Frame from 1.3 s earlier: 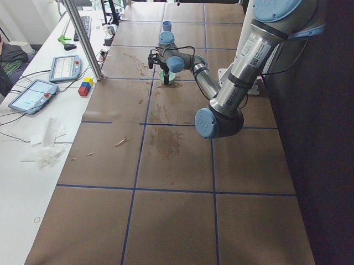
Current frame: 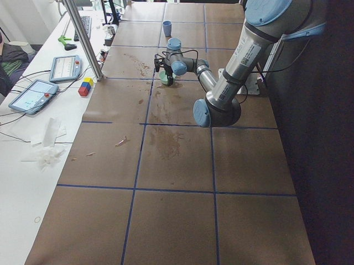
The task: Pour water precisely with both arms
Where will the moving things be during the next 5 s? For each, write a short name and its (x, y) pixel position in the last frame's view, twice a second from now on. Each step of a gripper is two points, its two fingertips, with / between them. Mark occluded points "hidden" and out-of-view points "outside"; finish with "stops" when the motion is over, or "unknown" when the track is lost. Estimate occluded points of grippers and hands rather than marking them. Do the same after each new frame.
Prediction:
light green bowl: (167, 77) (167, 77) (167, 76) (164, 79) (157, 86) (150, 94) hidden hidden hidden hidden hidden
robot's left gripper: (169, 85)/(167, 75) (170, 86)/(168, 79) (170, 84)/(169, 83) (168, 81)/(168, 81) (162, 81)/(162, 80) (151, 95)/(151, 95) (147, 118)/(147, 118) (150, 141)/(151, 140) (152, 155)/(152, 155) stops

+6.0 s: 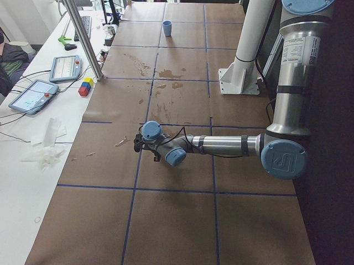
robot's left gripper: (160, 154)/(160, 154) (162, 155)/(162, 155) (162, 158)/(162, 152) (158, 156)/(161, 141) (150, 160)/(155, 145) (144, 177)/(151, 160) (149, 188)/(153, 169) (157, 190)/(160, 170) (158, 191)/(161, 171) (160, 191)/(163, 171) (161, 193)/(164, 173)

